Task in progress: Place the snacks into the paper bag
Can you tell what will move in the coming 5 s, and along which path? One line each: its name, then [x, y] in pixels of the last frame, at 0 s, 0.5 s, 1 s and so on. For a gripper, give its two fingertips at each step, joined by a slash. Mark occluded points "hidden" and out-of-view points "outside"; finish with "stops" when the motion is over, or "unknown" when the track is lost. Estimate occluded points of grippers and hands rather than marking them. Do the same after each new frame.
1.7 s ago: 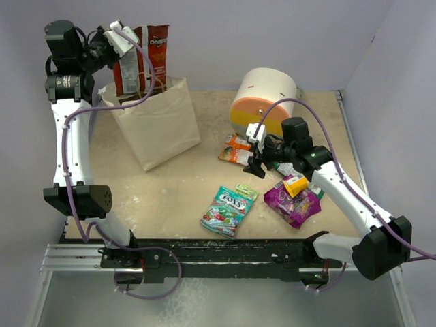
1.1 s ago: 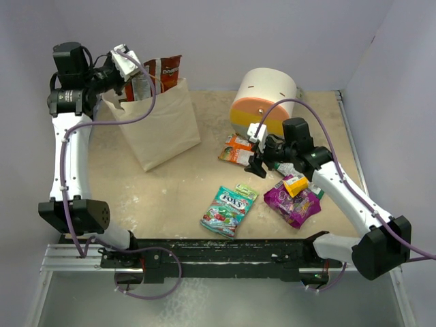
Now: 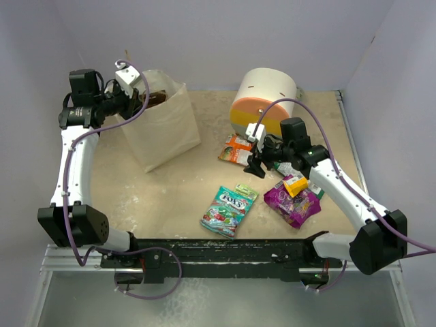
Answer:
purple candy bag: [292, 202] [292, 202] [292, 202] [292, 202] [290, 202] [286, 201] [281, 199] [274, 197] [268, 195] stops
robot's left gripper: [146, 104]/[147, 105] [138, 103]/[142, 107] [107, 98]/[127, 112] [112, 130]/[137, 147] [115, 149]/[139, 163] [115, 147]/[139, 161] [115, 148]/[139, 162] [115, 148]/[139, 162] [120, 149]/[143, 164] stops
robot's right gripper: [244, 169]/[250, 151] [243, 169]/[249, 151] [249, 172]/[255, 154] [269, 188]/[276, 170] [269, 206]/[274, 186] [271, 201]/[275, 187] [250, 192]/[252, 181] [279, 168]/[290, 154] [328, 154]/[345, 151] [320, 165]/[336, 164] [320, 165]/[330, 164]

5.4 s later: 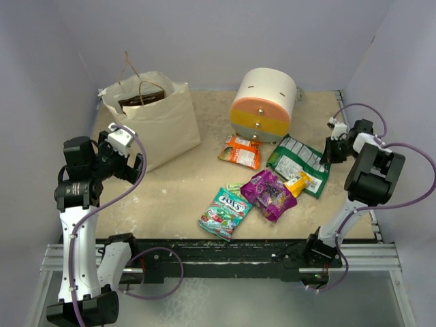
large dark green chip bag: [299, 166] [299, 166] [299, 166] [299, 166] [299, 166] [299, 166] [297, 167] [295, 167] [289, 165] [264, 164] [238, 167]
robot's left gripper: [123, 150]/[146, 165] [124, 150]/[146, 165] [124, 150]/[147, 165] [125, 151]/[147, 166] [126, 152]/[148, 166] [126, 152]/[148, 166] [126, 152]/[148, 166] [125, 150]/[148, 163] [128, 149]/[150, 163] [133, 148]/[153, 164] [142, 154]/[158, 173]
robot's right gripper: [319, 162]/[320, 162] [320, 157]/[332, 156] [321, 160]/[340, 159] [319, 162]/[336, 160] [318, 159]/[330, 158] [314, 155]/[322, 154] [315, 156]/[315, 156] [313, 149]/[314, 149] [317, 143]/[317, 143] [291, 135]/[291, 135] [229, 149]/[229, 148]

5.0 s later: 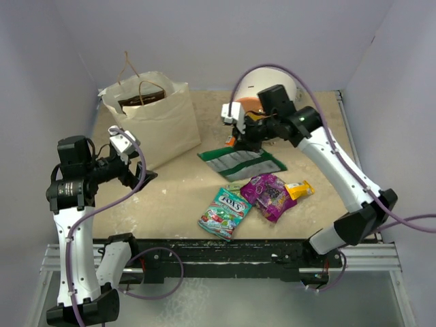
large dark green chip bag: [242, 163] [218, 166] [205, 167] [203, 172] [196, 168] [194, 163] [192, 160] [199, 169] [203, 175] [201, 174] [188, 171]
robot's left gripper: [141, 154]/[157, 173] [151, 153]/[163, 175] [171, 146]/[178, 167] [193, 154]/[194, 161] [190, 161]/[190, 161] [186, 156]/[186, 156] [187, 154]/[188, 155] [190, 144]/[193, 161] [194, 147]/[198, 165] [198, 161]/[198, 162] [182, 160]/[182, 160]
robot's right gripper: [232, 148]/[232, 148] [198, 156]/[198, 156] [191, 152]/[191, 151] [188, 153]/[188, 153] [198, 162]/[197, 137] [224, 167]/[226, 140] [218, 151]/[218, 151] [212, 155]/[212, 155] [208, 153]/[208, 153] [206, 151]/[206, 151] [207, 162]/[208, 142]

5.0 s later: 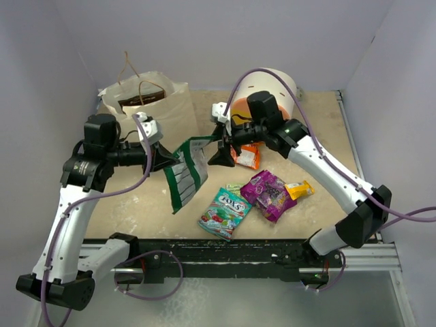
large dark green chip bag: [187, 171] [152, 169] [131, 159] [109, 115] [83, 75] [81, 52] [111, 52] [123, 67] [124, 75] [127, 81] [130, 88]
robot's left gripper: [180, 160]/[180, 160] [152, 153]/[152, 153] [126, 139]/[126, 139] [96, 80]/[96, 80] [71, 36]/[71, 36] [70, 10]/[70, 10] [107, 13]/[107, 13] [128, 43]/[128, 43] [124, 43]/[124, 43] [126, 38]/[126, 38] [136, 53]/[136, 53]
robot's right gripper: [208, 162]/[208, 141] [230, 157]/[235, 131] [250, 174]/[258, 152] [253, 175]/[262, 153] [253, 175]/[262, 153] [254, 174]/[264, 152] [257, 173]/[267, 152] stops

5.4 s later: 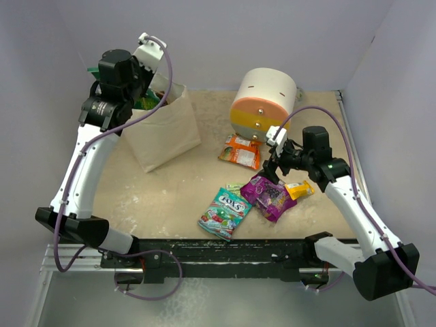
large dark green chip bag: [133, 93] [145, 106] [153, 113] [163, 112] stops
purple candy bag: [268, 195] [268, 195] [268, 195] [268, 195] [268, 195] [268, 195] [268, 195] [269, 194] [272, 190] [275, 185] [275, 185]
robot's left gripper: [142, 73]/[142, 73] [154, 90]/[154, 90] [161, 99]/[162, 99] [157, 98]/[161, 100] [113, 95]/[133, 104] [141, 151]/[159, 174] [152, 161]/[167, 183] [156, 158]/[170, 180] [157, 155]/[171, 176] [156, 155]/[170, 177] [143, 155]/[161, 176]
robot's right gripper: [258, 172]/[269, 151] [259, 172]/[270, 151] [259, 172]/[270, 151] [260, 172]/[270, 152] [261, 172]/[272, 152] [268, 181]/[280, 164] [265, 184]/[276, 170] [262, 185]/[266, 179] [264, 178]/[264, 177] [274, 168]/[277, 164] [254, 167]/[261, 151]

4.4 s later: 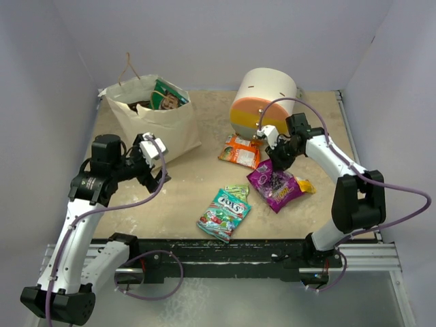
teal Fox's candy bag: [223, 215] [223, 215] [223, 215] [222, 215] [220, 215] [219, 215] [219, 215] [216, 213] [215, 211] [212, 197] [205, 181]
robot's left gripper: [157, 155]/[171, 177] [146, 155]/[163, 176] [131, 152]/[152, 168] [131, 151]/[152, 167] [134, 152]/[153, 169] [134, 155]/[153, 171] [135, 156]/[154, 173] [135, 156]/[154, 173] [136, 157]/[154, 175] [142, 157]/[158, 176] [159, 151]/[170, 171]
robot's right gripper: [273, 169]/[275, 167] [260, 164]/[268, 149] [227, 205]/[227, 187] [227, 214]/[227, 198] [222, 201]/[222, 201] [225, 203]/[225, 191] [232, 207]/[232, 191] [227, 208]/[227, 197] [224, 200]/[224, 199] [223, 189]/[223, 188] [209, 163]/[209, 162]

